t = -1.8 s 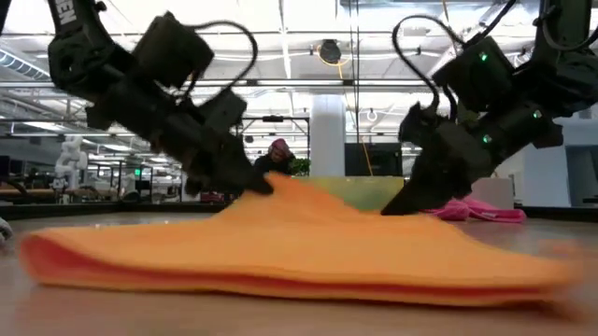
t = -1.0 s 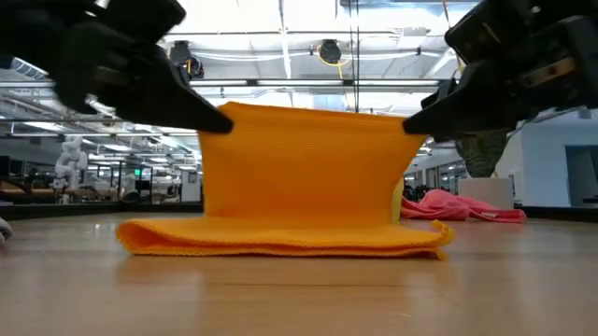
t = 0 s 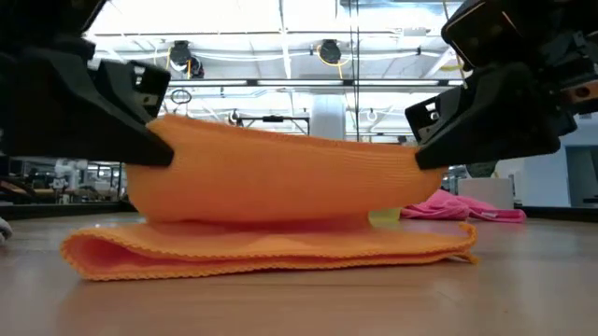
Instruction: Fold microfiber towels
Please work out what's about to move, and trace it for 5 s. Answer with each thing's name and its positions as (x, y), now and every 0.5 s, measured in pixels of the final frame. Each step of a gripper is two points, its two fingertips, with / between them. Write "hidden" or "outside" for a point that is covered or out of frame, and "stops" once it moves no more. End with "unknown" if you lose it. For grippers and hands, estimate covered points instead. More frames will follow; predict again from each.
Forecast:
orange microfiber towel: (271, 200) (246, 223) (244, 220) (268, 210) (297, 199) (278, 208) (279, 219) (300, 223) (322, 225) (322, 236) (311, 236)
robot's left gripper: (165, 155)/(163, 155) (142, 167)/(134, 169) (149, 155)/(140, 157) (172, 150)/(168, 152) (263, 96)/(262, 97) (176, 155)/(171, 157) (170, 165)/(121, 169) (177, 128)/(142, 124) (175, 187)/(145, 190) (200, 217)/(171, 222) (200, 133)/(167, 120)
robot's right gripper: (419, 159)/(418, 159) (451, 213)/(423, 208) (448, 217)/(402, 200) (382, 202)/(380, 200) (371, 91)/(371, 90) (401, 190)/(400, 190) (397, 189)/(397, 189) (396, 148)/(396, 148) (435, 125)/(434, 125) (452, 161)/(448, 160) outside/(565, 111)

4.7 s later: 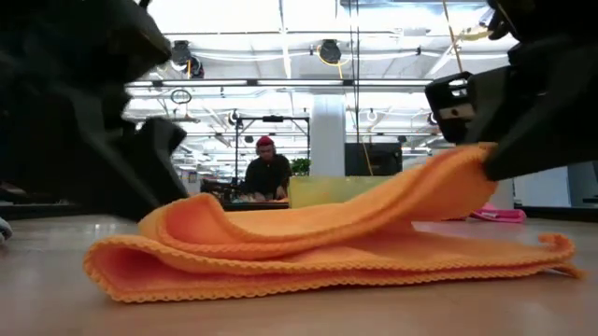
orange microfiber towel: (322, 240) (304, 234) (286, 228) (282, 227) (280, 227) (269, 223) (258, 220) (245, 220) (222, 236) (201, 246) (187, 233)
robot's left gripper: (189, 215)/(155, 219) (212, 168)/(188, 162) (235, 181)/(234, 191) (199, 188)/(173, 197) (207, 201)/(190, 206) (211, 225)/(170, 236) (218, 192)/(215, 192) (188, 143)/(183, 143) (172, 113)/(170, 113) (97, 160)/(90, 160) (95, 107)/(74, 101)
robot's right gripper: (485, 168)/(466, 167) (474, 116)/(438, 133) (359, 177)/(359, 177) (367, 148)/(367, 149) (371, 160)/(371, 160) (374, 155)/(374, 155) (375, 155)/(375, 155) (375, 155)/(375, 155) (375, 155)/(374, 155) (366, 144)/(366, 144) (280, 158)/(280, 158)

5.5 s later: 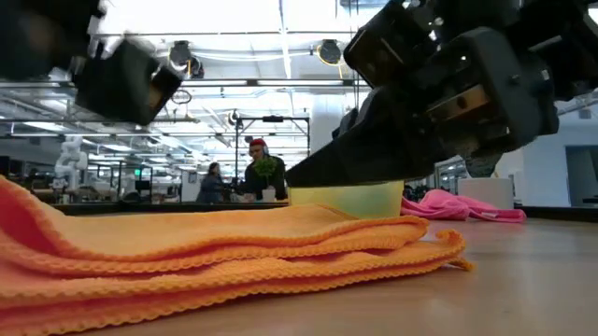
orange microfiber towel: (196, 260) (237, 248) (278, 235) (278, 235) (278, 223) (284, 211) (314, 249) (342, 254) (370, 250) (400, 246) (437, 252)
robot's left gripper: (138, 117)/(22, 65) (150, 199)/(126, 198) (216, 142)/(213, 143) (201, 170)/(201, 172) (200, 170)/(200, 172) (198, 169)/(198, 171) (212, 155)/(212, 156) (292, 211)/(296, 214) (238, 218)/(241, 222) (274, 166)/(279, 166) (243, 222)/(242, 221)
robot's right gripper: (293, 180)/(292, 181) (323, 196)/(323, 196) (357, 161)/(348, 159) (323, 212)/(299, 194) (287, 213)/(284, 210) (309, 87)/(308, 87) (387, 189)/(385, 189) (472, 227)/(470, 226) (502, 235)/(500, 235) (528, 192)/(526, 192) outside/(596, 259)

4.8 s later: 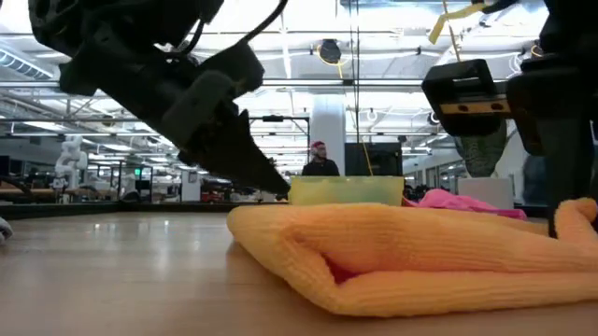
orange microfiber towel: (433, 257) (444, 245) (446, 244) (447, 243) (448, 243) (448, 245) (448, 243) (447, 240) (456, 229) (471, 212) (471, 199)
robot's left gripper: (285, 189)/(288, 188) (215, 176)/(209, 168) (293, 165)/(295, 163) (239, 245)/(239, 246) (297, 149)/(305, 146) (315, 167)/(323, 165) (330, 152)/(339, 146) (331, 153)/(339, 148) (353, 88)/(357, 84) (362, 130)/(364, 128) (359, 136)/(361, 134)
robot's right gripper: (580, 240)/(577, 239) (588, 244)/(574, 240) outside/(572, 167) outside/(577, 242) (576, 162)/(552, 170) (586, 184)/(569, 199) (586, 200)/(569, 213) (570, 198)/(567, 199) outside (555, 154)/(555, 154) (500, 158)/(500, 158)

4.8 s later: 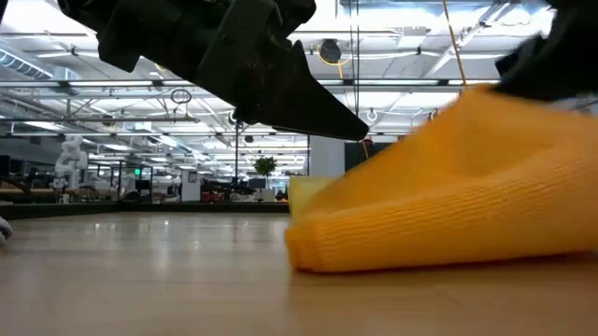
orange microfiber towel: (467, 193) (476, 209) (481, 221) (479, 224) (472, 223) (466, 217) (460, 210) (456, 205) (454, 214) (452, 223) (449, 231)
robot's left gripper: (361, 132)/(364, 130) (361, 146)/(365, 144) (349, 224)/(354, 223) (355, 200)/(359, 196) (337, 223)/(337, 223) (346, 120)/(346, 120) (335, 166)/(335, 166) (349, 161)/(350, 161) (344, 190)/(345, 191) (344, 156)/(357, 151) (331, 225)/(341, 228)
robot's right gripper: (485, 95)/(485, 95) (513, 166)/(513, 166) (518, 168)/(518, 168) (523, 170)/(523, 170) (523, 170)/(523, 170) (541, 144)/(541, 144) (548, 178)/(548, 178) (578, 171)/(578, 171) (563, 210)/(560, 210) (559, 156)/(543, 163) (523, 210)/(523, 210)

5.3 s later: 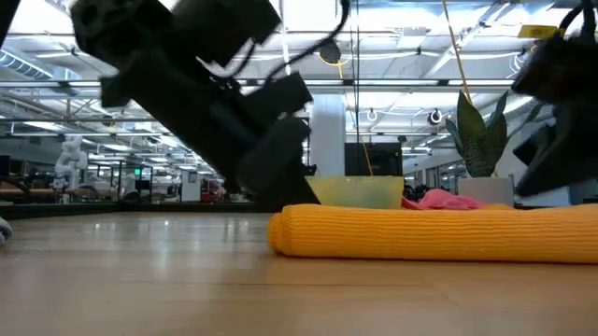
orange microfiber towel: (445, 231) (435, 231) (429, 231) (421, 232) (414, 231) (414, 232) (411, 231) (419, 233) (430, 236) (443, 240) (447, 241)
robot's left gripper: (320, 219)/(328, 222) (325, 220)/(330, 223) (307, 198)/(309, 200) (300, 209)/(302, 212) (300, 171)/(303, 171) (262, 149)/(264, 150) (296, 220)/(296, 222) (300, 197)/(302, 201) (292, 192)/(292, 194) (284, 180)/(286, 183) (299, 204)/(298, 204)
robot's right gripper: (527, 192)/(527, 192) (567, 250)/(567, 250) (536, 169)/(536, 169) (490, 219)/(490, 219) (497, 158)/(497, 158) (482, 207)/(482, 207) (467, 213)/(467, 213) (527, 202)/(527, 202) (539, 235)/(539, 235) outside (501, 214)/(501, 214)

